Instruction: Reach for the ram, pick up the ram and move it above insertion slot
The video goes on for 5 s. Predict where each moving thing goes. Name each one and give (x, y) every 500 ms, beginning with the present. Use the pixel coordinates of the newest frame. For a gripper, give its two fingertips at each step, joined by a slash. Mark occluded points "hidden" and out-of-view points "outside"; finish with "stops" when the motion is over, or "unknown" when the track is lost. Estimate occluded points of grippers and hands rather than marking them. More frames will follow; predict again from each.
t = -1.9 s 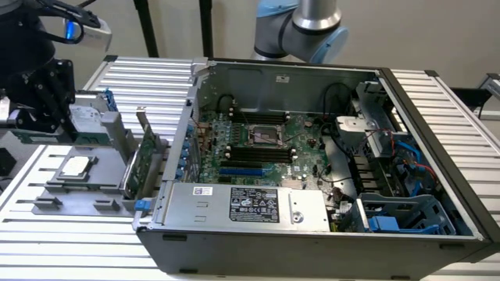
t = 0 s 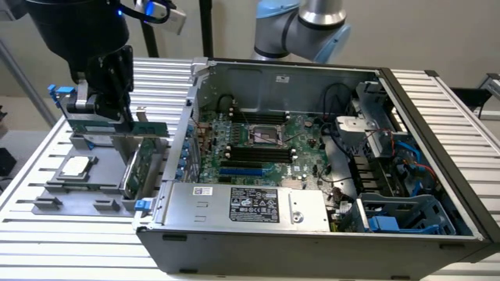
green RAM stick: (118, 128) (132, 128) (148, 128) (164, 128) (182, 128) (197, 125) (208, 119) (219, 113) (230, 108) (245, 108) (256, 108)
black robot gripper: (123, 130)/(125, 126) (136, 130)/(139, 126) (153, 130)/(155, 125) (170, 130)/(171, 125) (187, 130)/(188, 125) (202, 127)/(203, 123) (213, 122)/(214, 117) (225, 116)/(225, 111) (237, 110)/(237, 105) (251, 110)/(251, 105) (263, 110)/(263, 105)

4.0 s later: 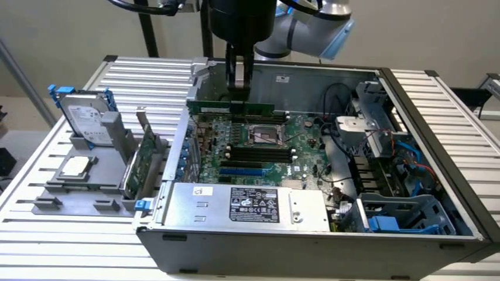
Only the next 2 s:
green RAM stick: (230, 108) (245, 108) (256, 108) (262, 108) (265, 108)
black robot gripper: (237, 110)/(237, 105) (251, 110)/(251, 105) (263, 110)/(263, 105) (268, 110)/(268, 106) (271, 111)/(271, 106)

